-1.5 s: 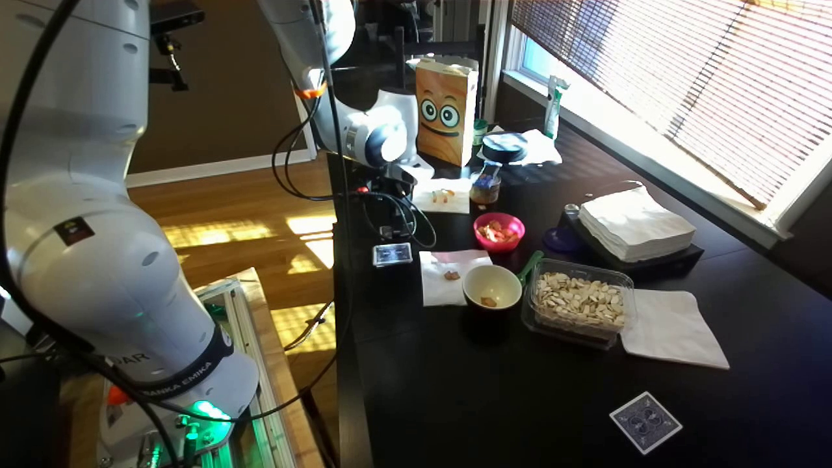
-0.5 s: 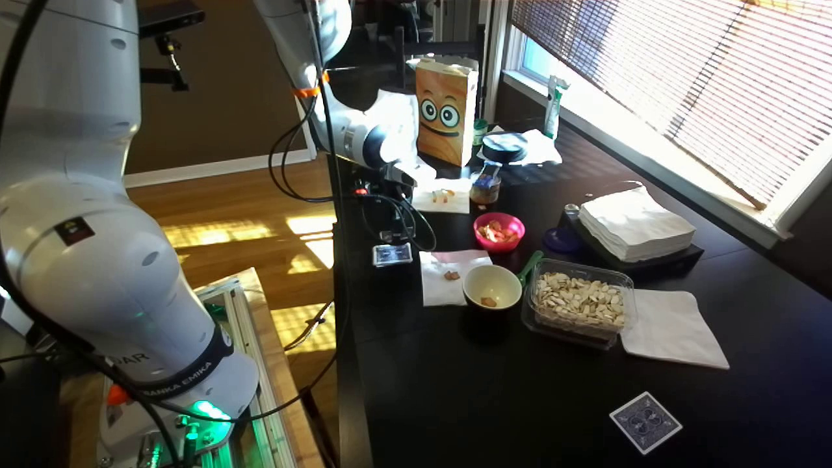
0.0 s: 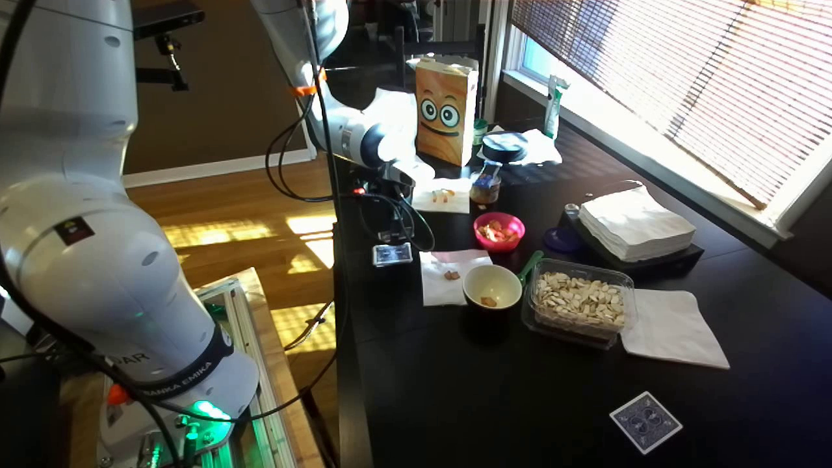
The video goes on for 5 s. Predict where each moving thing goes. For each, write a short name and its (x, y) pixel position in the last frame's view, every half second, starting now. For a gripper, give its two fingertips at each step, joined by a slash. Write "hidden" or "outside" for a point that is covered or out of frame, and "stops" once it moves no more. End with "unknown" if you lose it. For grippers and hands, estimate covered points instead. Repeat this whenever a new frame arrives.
gripper: (396, 240)/(395, 231) (394, 240)/(393, 232) (391, 242)/(390, 235) (390, 245)/(389, 239) (395, 248)/(395, 241) (393, 254)/(393, 247) (389, 262)/(389, 251) (388, 264)/(389, 243) stops

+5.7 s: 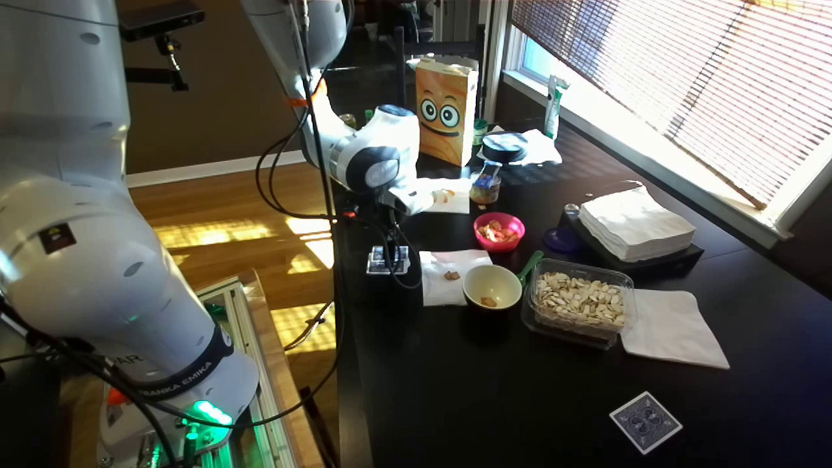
gripper: (391, 265)/(393, 245) (392, 264)/(394, 246) (393, 263)/(394, 247) (394, 262)/(395, 247) (396, 260)/(396, 248) (397, 259)/(398, 247) (401, 255)/(402, 245) (402, 250)/(402, 245) (402, 246)/(402, 246) stops

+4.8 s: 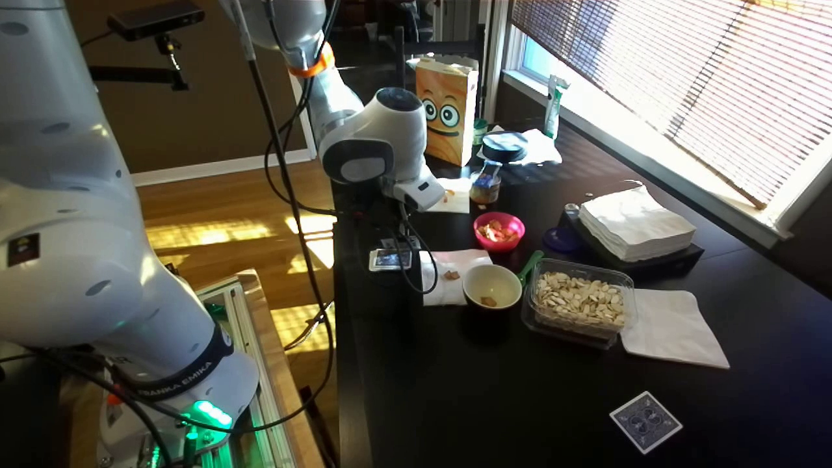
gripper: (403, 240)/(403, 240) (398, 252)/(398, 244) (395, 264)/(395, 240) (379, 250)/(381, 223) (386, 247)/(387, 224) (395, 245)/(395, 223) (400, 250)/(399, 230) (402, 251)/(401, 235) (402, 247)/(402, 237) (404, 249)/(403, 240) (407, 252)/(407, 245)

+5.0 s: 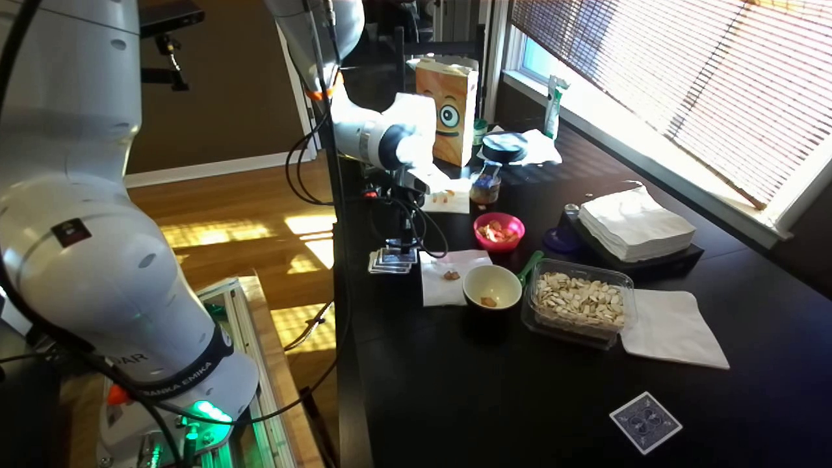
deck of blue playing cards: (393, 260) (391, 262) (390, 266) (390, 267) (390, 268) (390, 269) (389, 270) stops
gripper: (407, 252)/(407, 245) (402, 256)/(402, 249) (394, 265)/(395, 254) (388, 270)/(392, 251) (386, 274)/(393, 254) (388, 275)/(396, 255) (383, 280)/(396, 259) (383, 280)/(398, 258) (377, 285)/(396, 262) stops

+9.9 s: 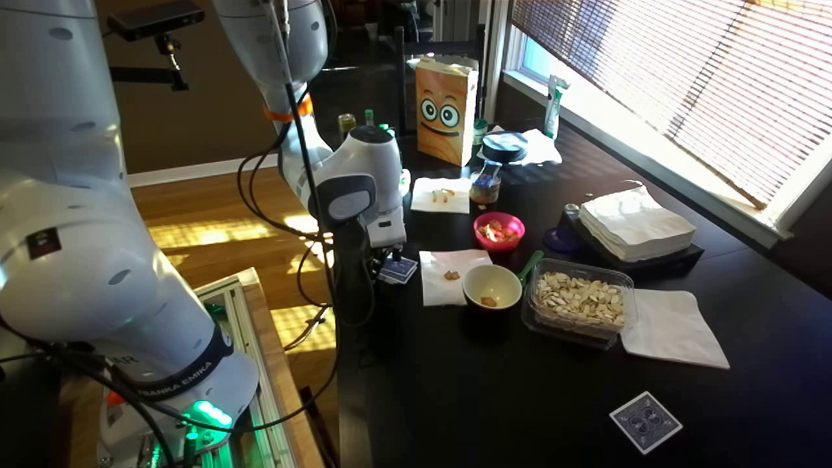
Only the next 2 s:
gripper: (377, 285)/(397, 260) (377, 286)/(397, 261) (384, 281)/(403, 255) (372, 260)/(390, 235) (361, 235)/(379, 211)

